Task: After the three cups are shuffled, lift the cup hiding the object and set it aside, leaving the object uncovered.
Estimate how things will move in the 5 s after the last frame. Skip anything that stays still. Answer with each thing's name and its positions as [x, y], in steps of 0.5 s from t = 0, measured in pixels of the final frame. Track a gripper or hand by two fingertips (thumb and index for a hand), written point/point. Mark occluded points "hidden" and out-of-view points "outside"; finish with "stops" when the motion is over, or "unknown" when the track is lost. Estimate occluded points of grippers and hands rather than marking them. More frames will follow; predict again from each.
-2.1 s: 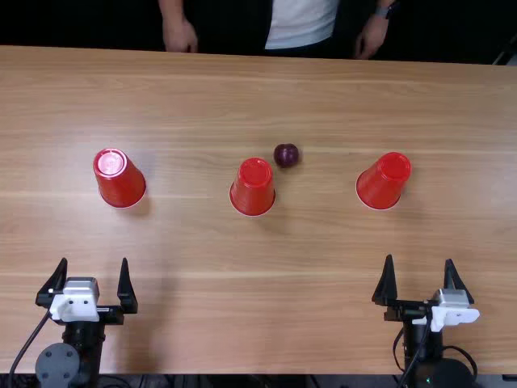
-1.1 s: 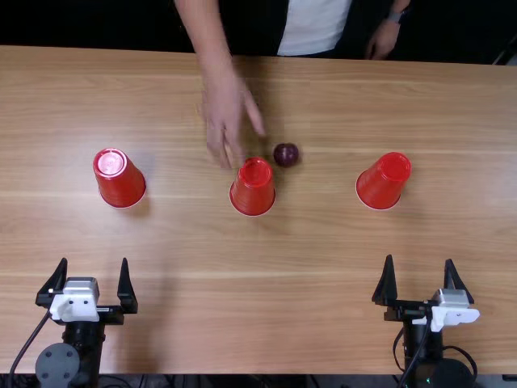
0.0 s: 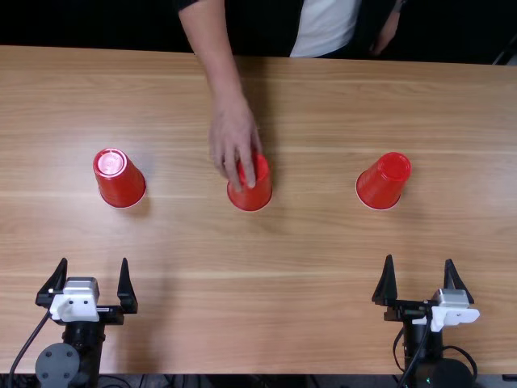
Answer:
red plastic cup: [250, 183] [248, 184] [248, 183] [152, 171] [118, 170] [121, 172] [201, 162] [282, 152] [351, 154] [381, 180] [380, 179]
red plastic cup: [120, 178] [120, 178] [120, 186] [212, 188] [246, 185] [251, 179] stops
red plastic cup: [383, 181] [383, 181] [383, 181] [383, 181] [383, 181] [377, 181] [290, 180] [203, 179] [134, 175] [117, 167] [117, 173]
hand on the left: [261, 154]/[251, 186] [233, 127]/[210, 155] [127, 133]/[121, 167] [215, 146]/[217, 170] [200, 113]/[204, 130] [141, 63]/[146, 75] [214, 77]/[221, 94] [286, 91]/[296, 112] [349, 110]/[362, 133] [369, 120]/[379, 136] [276, 56]/[264, 62]
hand on the right: [372, 51]/[376, 56] [372, 62]/[373, 82] [241, 139]/[242, 167] [145, 124]/[137, 148] [175, 92]/[164, 114] [258, 55]/[248, 76] [215, 75]/[205, 106] [171, 95]/[161, 136] [135, 104]/[123, 153] [125, 86]/[106, 131] [190, 58]/[178, 86]

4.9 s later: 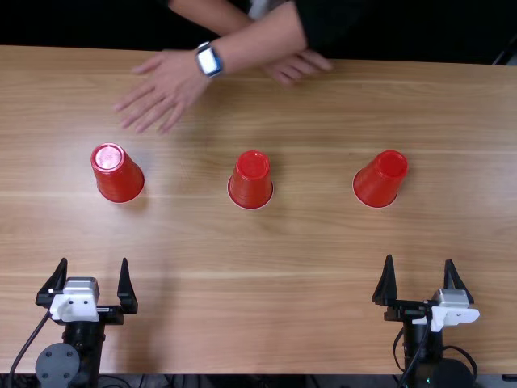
hand on the left: [330, 67]/[315, 73] [131, 25]/[124, 32] [186, 45]/[177, 46] [195, 39]/[185, 36] [190, 42]/[180, 39] [190, 45]/[180, 43] [187, 41]/[177, 39] [184, 36]/[174, 35] [182, 40]/[174, 36] [183, 48]/[174, 43] [187, 51]/[178, 46]
hand on the right: [134, 71]/[115, 108] [344, 23]/[350, 26] [367, 47]/[366, 53] [387, 46]/[391, 52] [368, 48]/[367, 54] [357, 41]/[355, 46] [353, 37]/[351, 41] [354, 34]/[352, 40] [356, 38]/[355, 43] [357, 45]/[356, 50] [359, 46]/[358, 51]
robot's left gripper: [69, 258]/[126, 259] [69, 258]/[125, 259] [69, 258]/[125, 258] [48, 256]/[112, 256] [24, 230]/[97, 230] [17, 213]/[90, 210] [28, 204]/[97, 203] [33, 204]/[100, 202] [36, 205]/[102, 204] [41, 203]/[106, 202] [41, 203]/[106, 202]
robot's right gripper: [390, 255]/[447, 258] [390, 255]/[447, 258] [391, 254]/[448, 258] [412, 258]/[477, 262] [435, 237]/[508, 241] [420, 208]/[489, 209] [395, 211]/[456, 210] [382, 189]/[438, 187] [384, 155]/[435, 156] [383, 152]/[432, 154] [378, 155]/[426, 157]

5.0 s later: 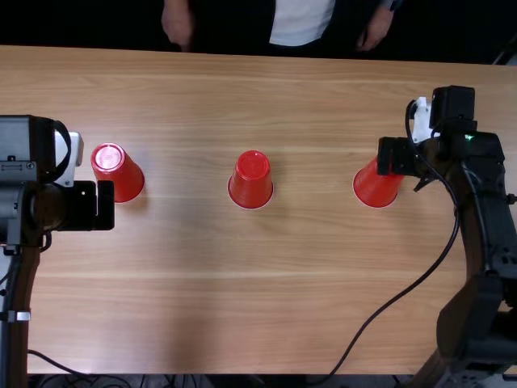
red plastic cup: [380, 179] [380, 179] [380, 179] [380, 179] [380, 179] [380, 179] [378, 181] [389, 173] [410, 183] [420, 235] [418, 231]
robot's left gripper: [41, 203]/[106, 202] [43, 206]/[107, 205] [43, 206]/[107, 205] [44, 209]/[108, 208] [45, 211]/[108, 210] [46, 213]/[108, 211] [46, 213]/[109, 212] [47, 216]/[109, 215] [46, 226]/[108, 224] [43, 244]/[106, 242] [38, 265]/[103, 263]
robot's right gripper: [378, 155]/[426, 157] [372, 154]/[419, 156] [372, 154]/[418, 157] [374, 151]/[421, 153] [363, 152]/[410, 152] [360, 159]/[405, 159] [366, 170]/[393, 170] [377, 155]/[407, 155] [413, 175]/[445, 178] [414, 223]/[444, 228] [408, 221]/[437, 226]

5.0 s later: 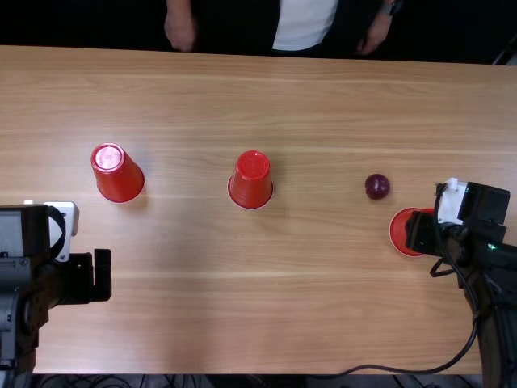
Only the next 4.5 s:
hand on the left: [190, 51]/[180, 50] [188, 51]/[179, 50] [192, 51]/[182, 49] [195, 51]/[186, 49] [195, 51]/[185, 49] [191, 51]/[181, 50] [191, 51]/[181, 50] [190, 51]/[180, 50] [186, 50]/[176, 50] [179, 51]/[169, 52]
robot's left gripper: [38, 265]/[103, 263] [37, 270]/[103, 267] [37, 270]/[103, 268] [39, 285]/[104, 282] [45, 296]/[108, 292] [41, 309]/[103, 301] [38, 305]/[98, 294] [39, 264]/[97, 254] [46, 262]/[103, 254] [47, 262]/[104, 254]
robot's right gripper: [408, 221]/[437, 226] [403, 221]/[445, 226] [412, 206]/[466, 209] [374, 225]/[431, 220] [377, 270]/[434, 266] [385, 303]/[442, 301] [391, 294]/[450, 293] [396, 258]/[456, 255] [380, 258]/[435, 257] [380, 258]/[435, 257]

